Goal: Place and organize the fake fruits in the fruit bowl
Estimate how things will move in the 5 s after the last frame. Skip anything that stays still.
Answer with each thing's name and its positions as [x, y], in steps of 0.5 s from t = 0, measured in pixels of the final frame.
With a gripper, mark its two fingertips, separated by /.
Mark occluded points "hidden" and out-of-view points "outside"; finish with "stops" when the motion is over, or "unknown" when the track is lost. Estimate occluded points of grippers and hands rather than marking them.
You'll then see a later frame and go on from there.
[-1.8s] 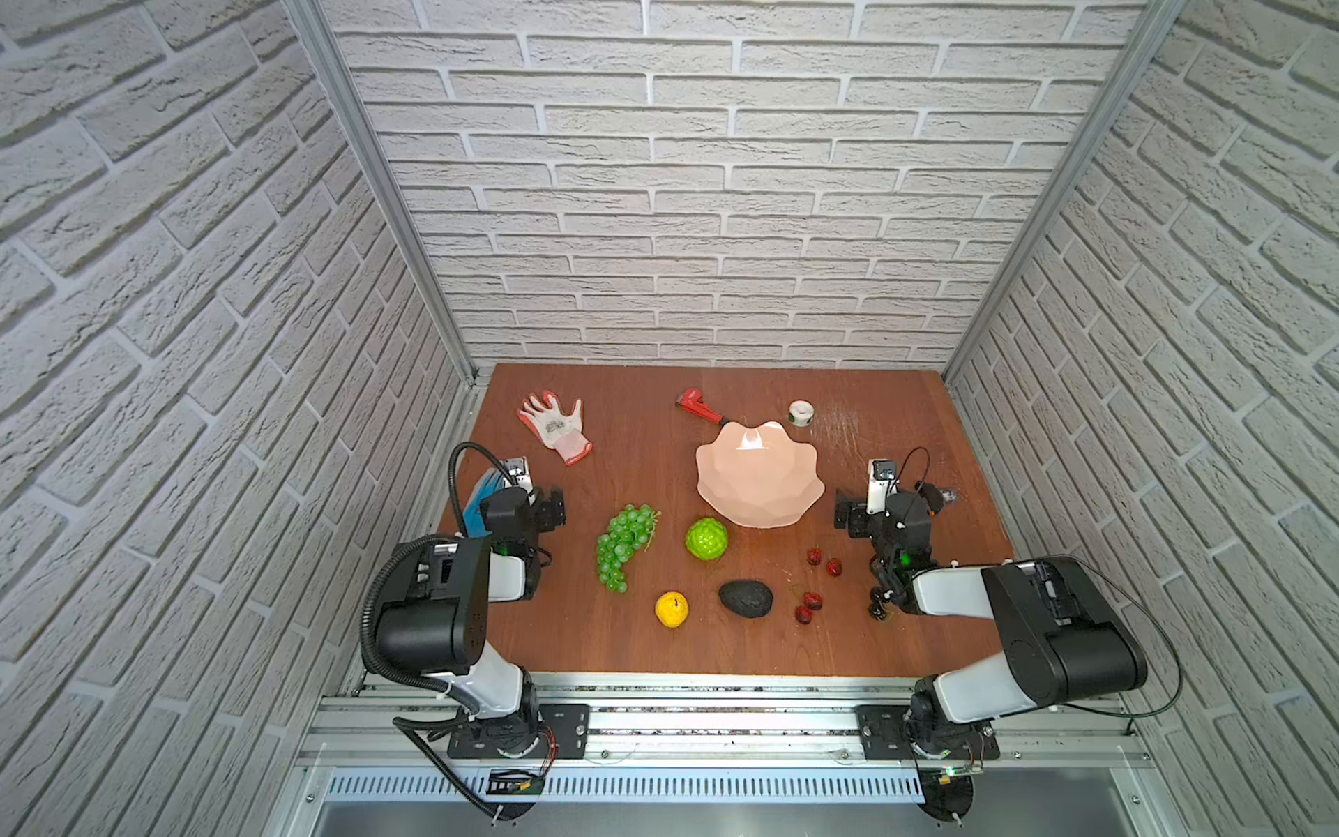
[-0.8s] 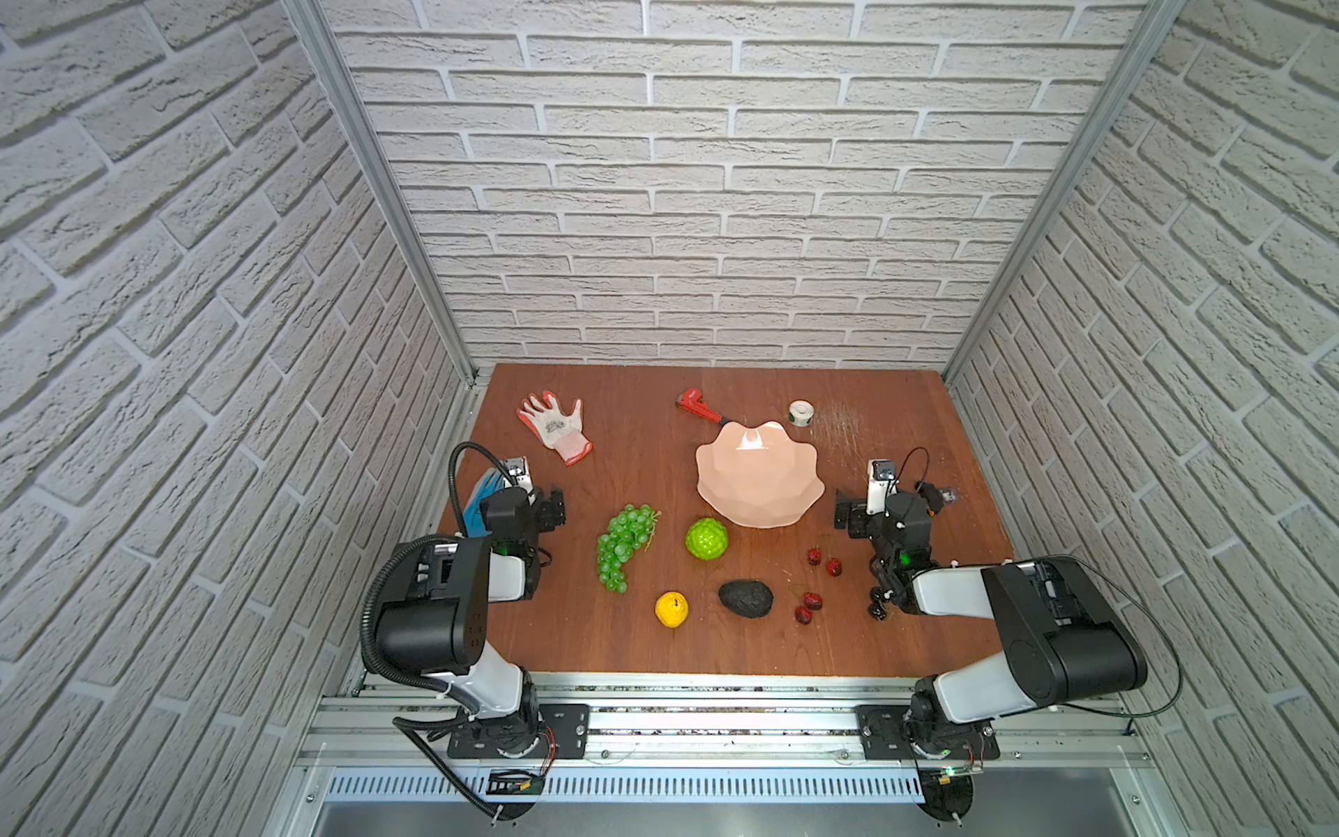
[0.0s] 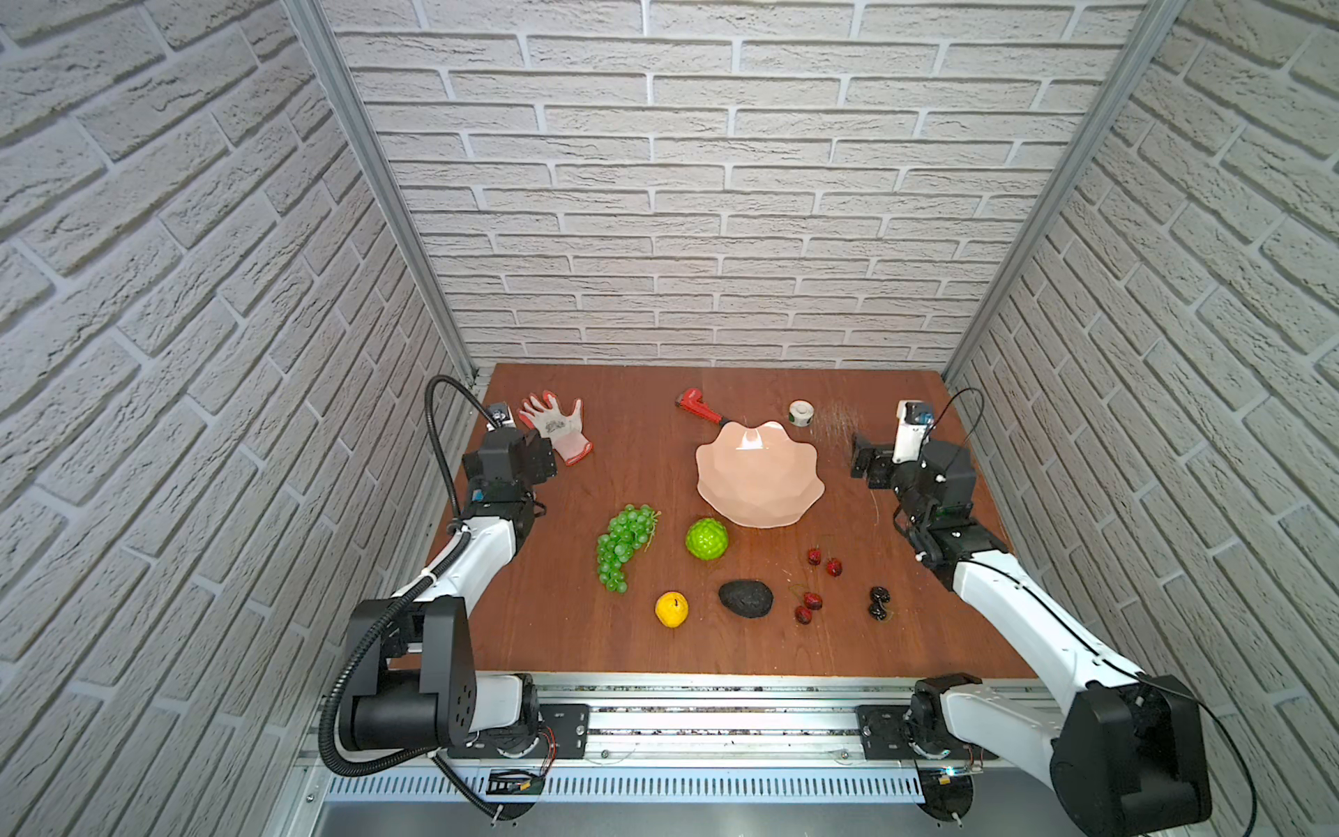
bumpy green fruit: [707, 540] [707, 540] [707, 540] [707, 540] [705, 539] [703, 538] [702, 534] [705, 491] [733, 444] [737, 450] [739, 456]
left gripper: [554, 473]/[550, 439] [607, 508]/[607, 473] [684, 540]/[695, 504] [724, 544]/[736, 509] [721, 550]/[735, 517] [720, 554]/[733, 523] [718, 548]/[732, 519] [722, 506]/[736, 475] [749, 459]/[762, 427] [753, 465]/[766, 436] [755, 471]/[770, 444]
right gripper: [854, 475]/[854, 439] [816, 511]/[806, 477] [795, 552]/[776, 521] [797, 561]/[783, 532] [802, 567]/[787, 536] [806, 570]/[790, 539] [803, 565]/[787, 534] [792, 542]/[776, 511] [798, 529]/[783, 497] [810, 546]/[795, 517] [808, 548]/[793, 519]

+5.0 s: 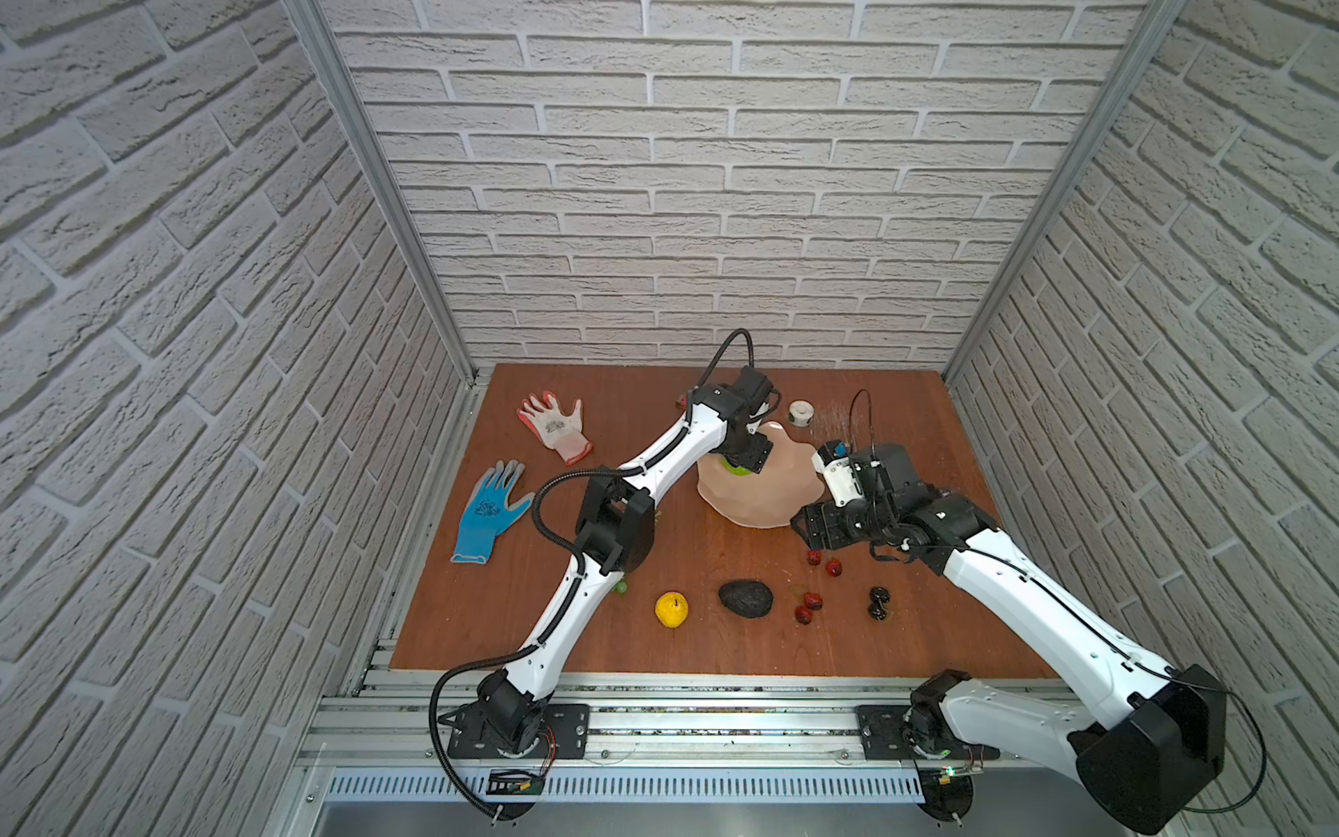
dark avocado: [745, 598] [745, 598] [745, 598] [745, 598] [745, 598] [745, 598] [745, 599] [745, 601] [741, 592] [741, 523] [778, 479]
left gripper: [755, 471]/[770, 444] [757, 475]/[772, 448] [766, 482]/[782, 453] [769, 470]/[785, 439] [730, 489]/[742, 453] [686, 502]/[692, 465] [654, 504]/[653, 467] [644, 500]/[642, 462] [641, 499]/[638, 462] [634, 496]/[630, 458] [628, 496]/[624, 460]
right gripper: [808, 548]/[793, 519] [808, 550]/[793, 521] [808, 552]/[793, 523] [808, 547]/[791, 518] [796, 551]/[776, 524] [769, 584]/[748, 559] [747, 618]/[727, 591] [748, 623]/[729, 591] [746, 611]/[726, 578] [747, 544]/[724, 508] [783, 500]/[762, 467]

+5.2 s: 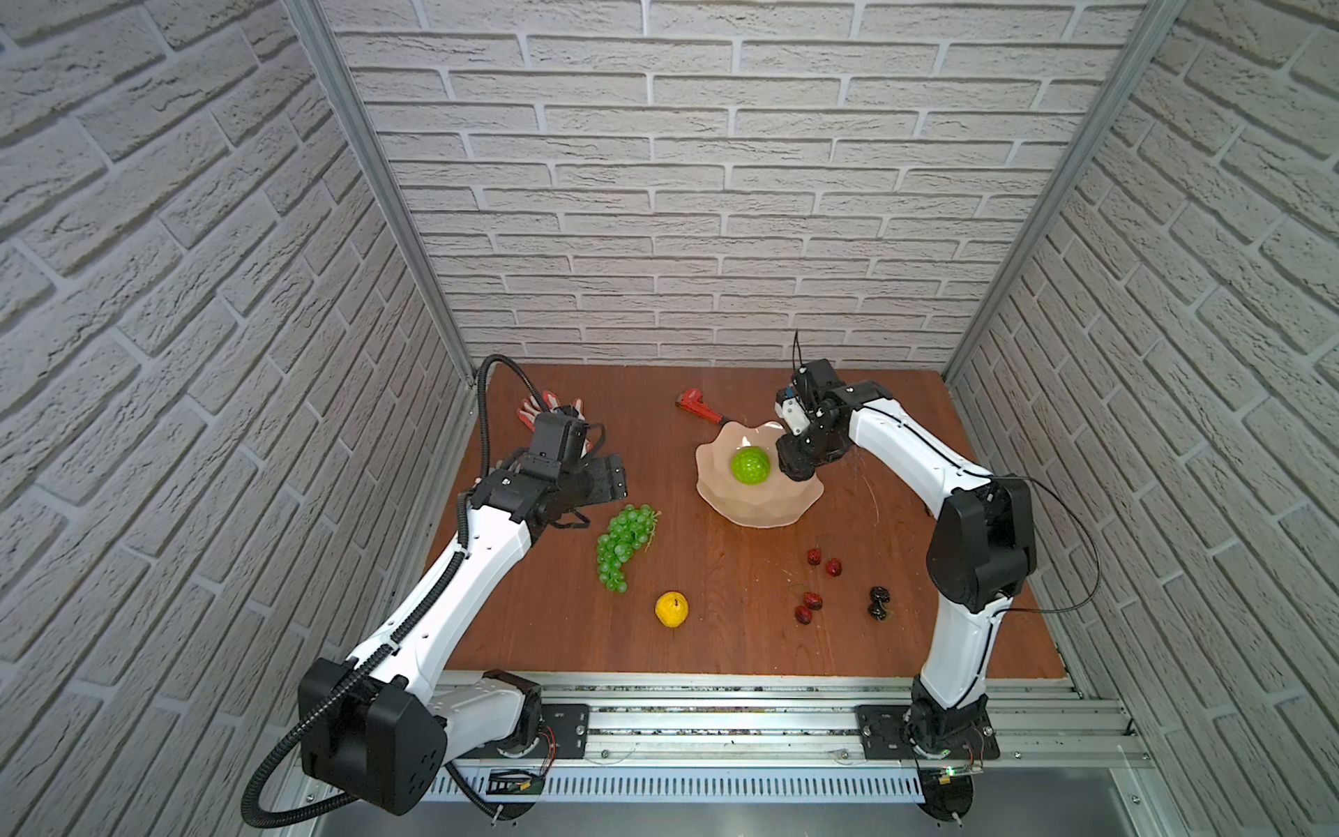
left gripper: [626, 496]/[621, 460] [625, 496]/[621, 460] [623, 496]/[619, 460] [623, 495]/[619, 459] [635, 502]/[633, 464] [662, 534]/[667, 496] [682, 602]/[695, 564] [686, 620]/[701, 588] [688, 621]/[703, 592] [689, 619]/[701, 589] [692, 602]/[705, 571]
right gripper: [799, 479]/[780, 448] [784, 479]/[768, 448] [783, 477]/[763, 446] [785, 473]/[759, 445] [783, 466]/[761, 439] [780, 458]/[765, 429] [771, 492]/[758, 457] [764, 490]/[752, 459] stops

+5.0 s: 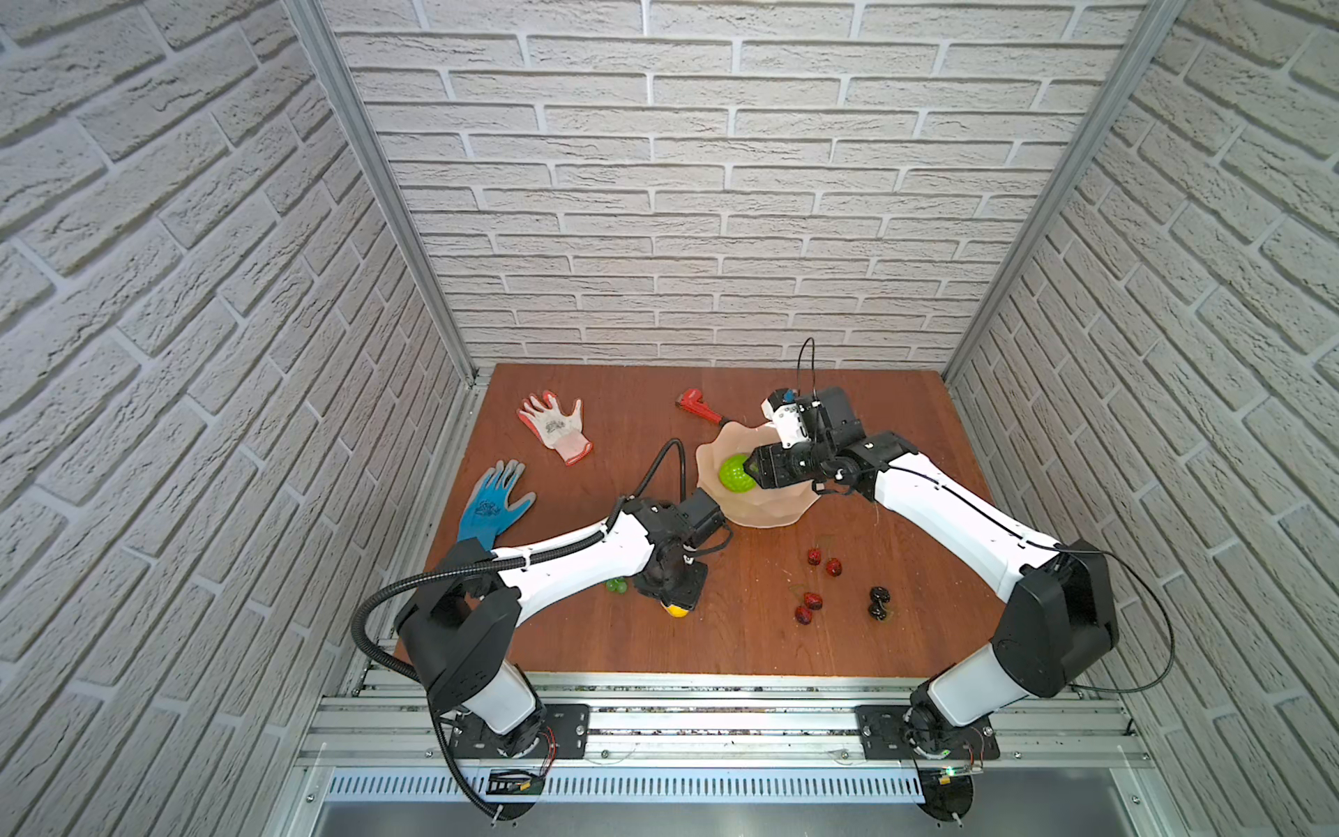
yellow fruit: [678, 601] [707, 498] [734, 483] [730, 491] [729, 489] [728, 488] [732, 488] [740, 489] stops
left gripper: [690, 609]/[703, 578] [718, 506]/[728, 477] [745, 492]/[755, 465] [743, 500]/[753, 472] [745, 496]/[754, 469] [747, 493]/[756, 466] [750, 490]/[760, 460] [747, 493]/[757, 458] [713, 534]/[726, 496] [687, 543]/[700, 506] [665, 536]/[676, 500]
right gripper: [759, 490]/[747, 458] [768, 490]/[757, 456] [801, 527]/[787, 496] [799, 534]/[784, 502] [798, 533]/[781, 502] [797, 531]/[780, 502] [799, 529]/[783, 500] [812, 534]/[798, 503] [833, 559]/[824, 525] [849, 586]/[846, 546] [856, 586]/[856, 546]

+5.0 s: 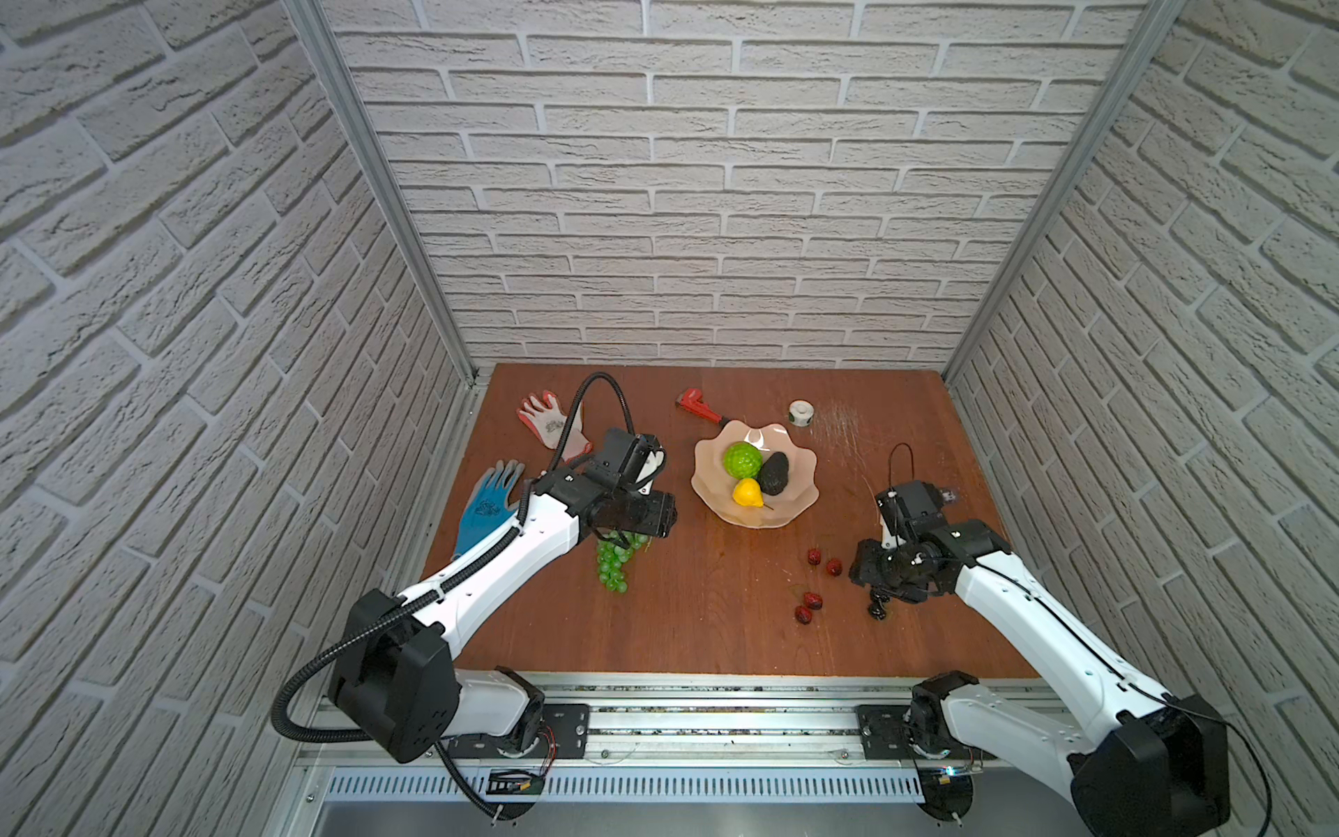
green grape bunch: [623, 544] [623, 544] [623, 544] [623, 544] [623, 544] [623, 544] [623, 544] [623, 544] [622, 544] [641, 515] [683, 474]
left gripper: [665, 536]/[676, 500] [674, 504]/[682, 473] [669, 517]/[686, 490] [672, 521]/[693, 496] [672, 525]/[693, 502] [669, 525]/[690, 504] [667, 525]/[681, 513] [665, 521]/[675, 512] [664, 515]/[674, 506] [666, 488]/[676, 479] [691, 444]/[700, 436]
right gripper: [856, 586]/[856, 546] [831, 546]/[831, 513] [822, 542]/[822, 508] [818, 540]/[818, 506] [816, 540]/[816, 506] [814, 540]/[814, 506] [814, 542]/[814, 508] [815, 541]/[815, 507] [819, 537]/[817, 503] [823, 530]/[819, 497] [826, 525]/[820, 490]

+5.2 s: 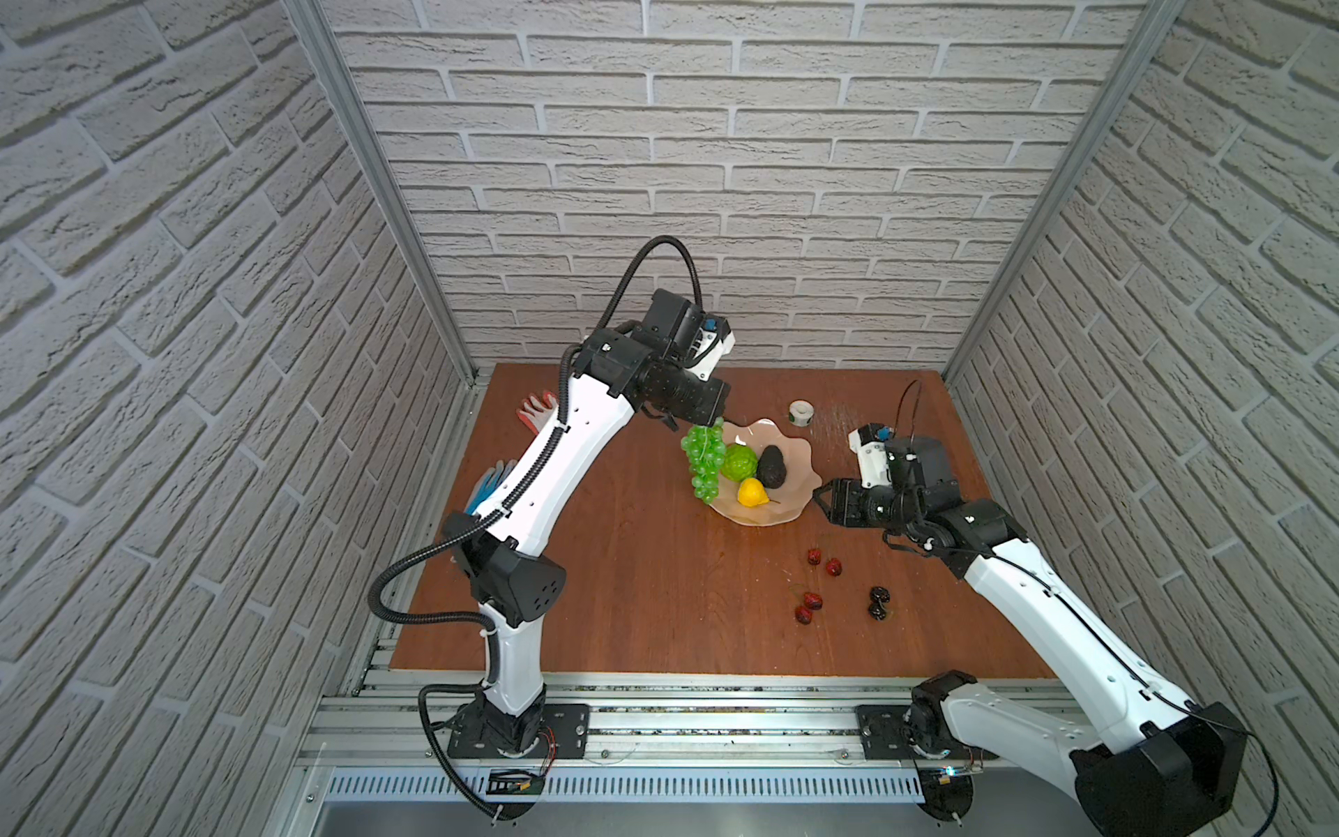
green grape bunch: [703, 458] [763, 462] [777, 465] [756, 493] [743, 477] [734, 485] stops
left gripper: [707, 425]/[716, 416] [767, 429]/[775, 421] [783, 433]/[792, 425] [766, 465]/[775, 457] [743, 446]/[749, 437] [734, 450]/[741, 442] [734, 446]/[743, 431] [724, 448]/[731, 426] [699, 508]/[704, 472] [686, 506]/[691, 468] [676, 504]/[680, 467]
right gripper: [826, 523]/[820, 488] [829, 519]/[822, 486] [828, 525]/[822, 490] [819, 525]/[815, 491] [806, 515]/[801, 481] [803, 508]/[799, 475] [806, 504]/[799, 471] [820, 510]/[814, 476] [854, 557]/[853, 521] [866, 594]/[869, 557] [872, 615]/[879, 584]

